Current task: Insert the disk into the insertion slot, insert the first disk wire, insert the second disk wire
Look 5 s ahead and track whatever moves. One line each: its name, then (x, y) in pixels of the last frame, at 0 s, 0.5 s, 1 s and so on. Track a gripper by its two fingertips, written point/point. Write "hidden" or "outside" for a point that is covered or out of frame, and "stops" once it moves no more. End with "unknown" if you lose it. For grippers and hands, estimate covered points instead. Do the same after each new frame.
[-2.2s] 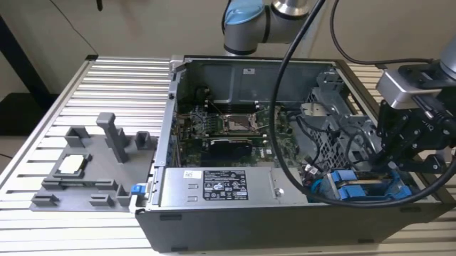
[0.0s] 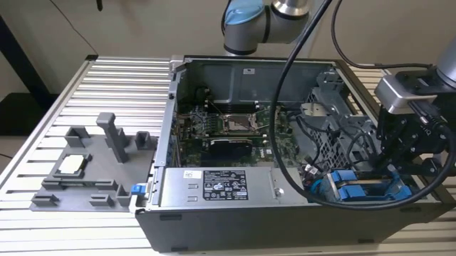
gripper: (379, 165)/(382, 170) (378, 166)/(381, 170) (377, 167)/(380, 172) (376, 167)/(380, 173) (382, 159)/(387, 167) (389, 150)/(395, 159) (394, 145)/(400, 154) (392, 143)/(399, 151) (387, 136)/(393, 145) (382, 130)/(387, 138) (374, 128)/(379, 135)

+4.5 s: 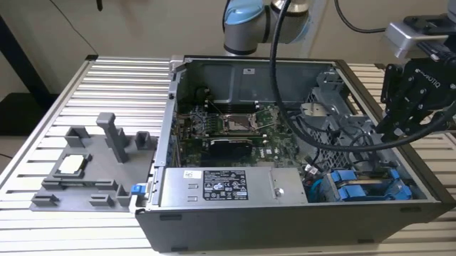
gripper: (382, 130)/(387, 138) (374, 128)/(379, 135) (363, 128)/(368, 135) (351, 128)/(355, 136) (343, 129)/(347, 136) (340, 128)/(345, 136) (336, 127)/(340, 134) (336, 127)/(340, 135) (334, 128)/(338, 135) stops

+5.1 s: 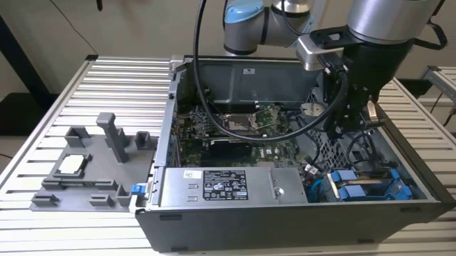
black disk cable with connector: (312, 134) (312, 134) (312, 134) (312, 134) (312, 134) (312, 134) (313, 134) (317, 135) (320, 137) (324, 138) (330, 140)
gripper: (330, 129)/(335, 136) (330, 129)/(335, 136) (331, 129)/(335, 136) (331, 130)/(335, 136) (332, 131)/(334, 134) (332, 131)/(334, 134) (332, 131)/(334, 134) (336, 134)/(337, 137) (340, 139)/(342, 142) (344, 144)/(346, 147) (349, 148)/(351, 151)

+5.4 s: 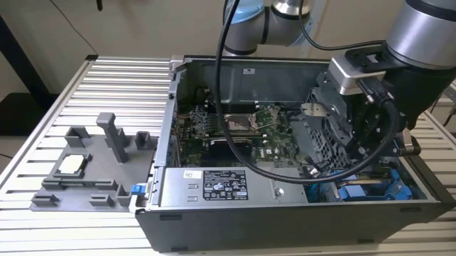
black disk cable with connector: (335, 142) (338, 143) (341, 144) (342, 145) (343, 145) stops
gripper: (353, 151)/(355, 154) (359, 154)/(361, 157) (364, 157)/(366, 160) (366, 158)/(368, 162) (367, 160)/(369, 163) (366, 162)/(368, 165) (367, 163)/(369, 166) (367, 164)/(369, 167) stops

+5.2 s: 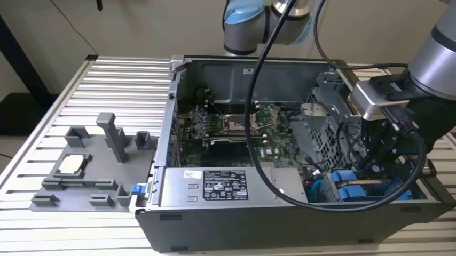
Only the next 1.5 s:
gripper: (366, 167)/(368, 170) (366, 167)/(368, 171) (365, 165)/(370, 172) (371, 158)/(376, 165)

